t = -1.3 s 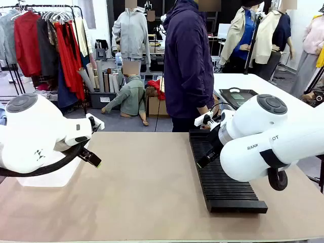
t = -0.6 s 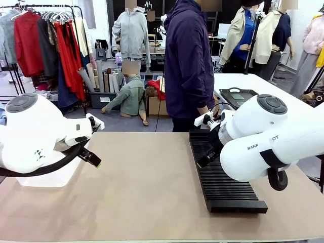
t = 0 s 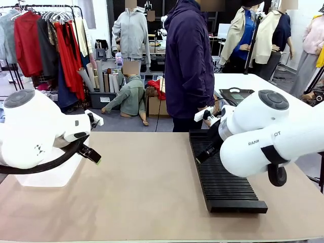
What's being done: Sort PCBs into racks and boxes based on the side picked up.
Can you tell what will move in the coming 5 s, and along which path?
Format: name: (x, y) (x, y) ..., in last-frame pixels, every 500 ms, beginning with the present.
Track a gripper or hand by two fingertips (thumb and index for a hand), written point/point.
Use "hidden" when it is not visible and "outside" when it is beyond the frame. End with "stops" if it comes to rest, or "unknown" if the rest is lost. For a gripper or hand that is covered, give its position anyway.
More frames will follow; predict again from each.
black tray with handles: (242, 99) (238, 96) (235, 92) (231, 88) (206, 93) (172, 99) (148, 106) (144, 111) (146, 116) (148, 120) (146, 121)
green circuit board: (243, 103) (240, 99) (237, 96) (233, 92) (198, 96) (157, 101) (133, 106) (130, 108) (134, 108) (138, 107) (138, 111)
green circuit board: (237, 97) (234, 93) (230, 90) (227, 86) (208, 91) (181, 99) (162, 106) (158, 110) (160, 114) (160, 118) (159, 119)
hand on the left: (215, 117)/(213, 124) (220, 110)/(219, 116) (225, 102)/(225, 107) (231, 94)/(231, 99) (184, 95)/(183, 100) (137, 97)/(134, 100) (128, 100)/(115, 104) (139, 102)/(121, 106) (139, 101)/(128, 104) (140, 100)/(134, 103) (140, 104)/(134, 106)
hand on the right: (218, 101)/(215, 112) (220, 93)/(217, 102) (221, 85)/(219, 91) (223, 77)/(221, 80) (216, 84)/(218, 88) (199, 93)/(202, 98) (182, 101)/(185, 107) (178, 106)/(181, 112) (180, 110)/(183, 116) (180, 113)/(183, 119) (178, 113)/(182, 118)
robot's left gripper: (105, 163)/(89, 153) (100, 146)/(85, 140) (95, 135)/(84, 134) (72, 121)/(69, 129) (45, 109)/(51, 123) (35, 95)/(42, 110) (39, 90)/(46, 106) stops
robot's right gripper: (223, 149)/(207, 160) (227, 136)/(211, 145) (231, 130)/(216, 134) (247, 115)/(235, 108) (268, 110)/(263, 95) (285, 109)/(285, 91) (288, 115)/(290, 98) stops

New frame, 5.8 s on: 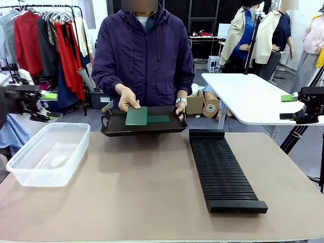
black tray with handles: (144, 121) (149, 122) (154, 123) (158, 123) (159, 122) (159, 122) (158, 122) (157, 122) (156, 122) (154, 122) (152, 122)
green circuit board: (137, 116) (139, 120) (139, 122) (137, 123) (136, 126) stops
green circuit board: (157, 119) (161, 120) (167, 121) (171, 121) (172, 121) (172, 121) (171, 121) (169, 121) (168, 120) (167, 120) (165, 120)
hand on the left: (139, 107)/(132, 109) (142, 111)/(134, 113) (143, 114)/(135, 116) (141, 116)/(133, 118) (140, 118)/(133, 119) (141, 119)/(133, 121) (140, 119)/(133, 121) (140, 119)/(133, 121) (140, 119)/(132, 121) (136, 117)/(129, 118) (124, 113)/(118, 117)
hand on the right: (177, 113)/(181, 119) (181, 115)/(185, 120) (187, 116)/(191, 122) (191, 116)/(195, 123) (192, 116)/(196, 122) (192, 116)/(196, 122) (191, 116)/(195, 122) (189, 115)/(193, 121) (188, 114)/(192, 120) (186, 115)/(190, 120) (184, 115)/(188, 120)
robot's left gripper: (64, 100)/(68, 117) (92, 105)/(94, 123) (117, 115)/(117, 133) (129, 114)/(129, 133) (139, 114)/(139, 131) (142, 118)/(142, 133) (145, 123)/(144, 129) (145, 126)/(145, 127) stops

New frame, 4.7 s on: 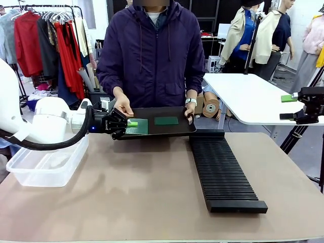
green circuit board: (136, 127) (136, 127) (136, 127) (132, 123) (101, 117) (79, 120) (57, 122) (51, 130) (57, 141) (62, 150) (63, 151)
hand on the left: (133, 114)/(127, 116) (118, 112)/(113, 118) (117, 113)/(112, 119) (118, 109)/(113, 116) (115, 116)/(111, 117) (116, 114)/(112, 116) (117, 112)/(112, 115) (116, 112)/(111, 115) (114, 114)/(109, 116) stops
hand on the right: (186, 115)/(190, 120) (183, 114)/(187, 119) (182, 117)/(186, 122) (183, 115)/(187, 120) (188, 117)/(191, 123) (188, 115)/(191, 121) (189, 114)/(192, 120) (182, 113)/(186, 119) (171, 112)/(177, 119) (161, 112)/(170, 119) (159, 114)/(174, 121)
robot's left gripper: (144, 126)/(144, 127) (144, 126)/(144, 127) (144, 126)/(144, 127) (140, 122)/(140, 122) (110, 117)/(110, 117) (81, 114)/(81, 114) (56, 119)/(56, 119) (62, 133)/(61, 133) (65, 146)/(65, 146) (71, 151)/(71, 151) (72, 154)/(72, 154)

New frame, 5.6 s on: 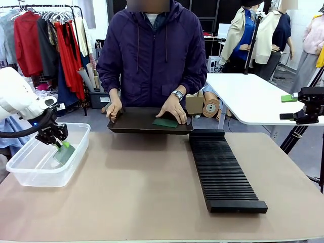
green circuit board: (64, 153) (63, 156) (62, 159) stops
green circuit board: (166, 123) (167, 121) (168, 120) (170, 119) (170, 121) (172, 120) (166, 112) (161, 106) (159, 109) (157, 111) (157, 114)
hand on the left: (112, 116)/(108, 117) (113, 116)/(108, 117) (114, 116)/(109, 117) (114, 116)/(109, 117) (114, 115)/(109, 117) (114, 116)/(109, 118) (114, 117)/(109, 119) (113, 117)/(108, 119) (112, 117)/(106, 119) (110, 117)/(105, 119) (107, 119)/(101, 121)
hand on the right: (157, 116)/(180, 123) (161, 117)/(180, 121) (164, 117)/(180, 119) (166, 115)/(176, 115) (166, 116)/(174, 117) (169, 115)/(175, 115) (163, 107)/(169, 108) (158, 101)/(164, 103) (155, 103)/(162, 104) (154, 105)/(161, 106) (153, 108)/(161, 109)
robot's left gripper: (74, 148)/(69, 150) (73, 138)/(59, 141) (71, 128)/(53, 131) (71, 128)/(53, 132) (73, 130)/(55, 135) (76, 115)/(65, 130) (72, 93)/(68, 113) (73, 92)/(72, 113) stops
robot's right gripper: (289, 116)/(290, 99) (289, 116)/(290, 99) (289, 116)/(290, 99) (289, 116)/(290, 99) (289, 116)/(290, 99) (289, 116)/(290, 99) (289, 116)/(290, 99) (289, 116)/(290, 99) (289, 116)/(290, 99) (289, 116)/(290, 99) (282, 118)/(283, 101)

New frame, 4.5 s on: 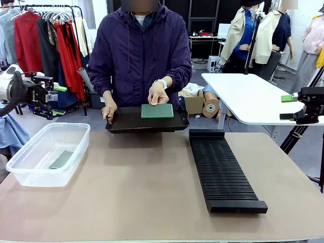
green circuit board: (157, 111) (157, 114) (160, 114) (167, 118) (173, 119) (176, 119) stops
hand on the right: (154, 105)/(161, 106) (153, 108)/(161, 109) (156, 108)/(164, 109) (163, 111)/(170, 112) (169, 112)/(176, 113) (172, 113)/(179, 113) (173, 113)/(180, 114) (173, 113)/(180, 114) (172, 114)/(179, 115) stops
robot's right gripper: (289, 116)/(290, 99) (282, 118)/(283, 101) (255, 119)/(254, 102) (237, 123)/(236, 107) (224, 126)/(225, 110) (212, 126)/(214, 109) (202, 126)/(203, 110) (195, 125)/(195, 109) (191, 121)/(191, 110) (188, 118)/(188, 114) (186, 120)/(186, 120)

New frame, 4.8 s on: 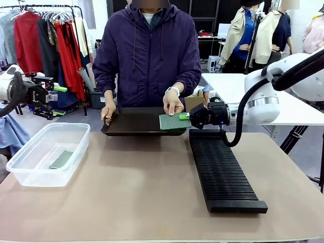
black tray with handles: (144, 121) (143, 122) (142, 122) (141, 122) (138, 123) (138, 123) (137, 121) (140, 122) stops
green circuit board: (175, 121) (175, 123) (175, 124) (175, 124) (175, 124) (175, 124) (175, 123) (188, 118) (204, 113) (215, 116) (221, 123)
hand on the left: (108, 118)/(102, 120) (108, 118)/(102, 120) (107, 118)/(101, 120) (106, 118)/(100, 120) (103, 118)/(97, 120) (102, 118)/(96, 120) (101, 117)/(95, 119) (104, 117)/(98, 119) (106, 117)/(100, 119) (108, 116)/(102, 118) (107, 115)/(102, 117)
hand on the right: (171, 115)/(178, 115) (170, 117)/(177, 116) (172, 116)/(179, 116) (176, 112)/(182, 114) (179, 114)/(182, 117) (177, 114)/(181, 116) (177, 114)/(180, 116) (179, 115)/(180, 119) (182, 117)/(180, 122) stops
robot's right gripper: (187, 119)/(187, 118) (186, 122)/(186, 121) (186, 121)/(186, 121) (186, 121)/(186, 121) (186, 121)/(186, 121) (186, 121)/(186, 121) (187, 121)/(187, 121) (199, 116)/(199, 115) (217, 110)/(218, 110) (228, 112)/(228, 112) (234, 120)/(234, 120)

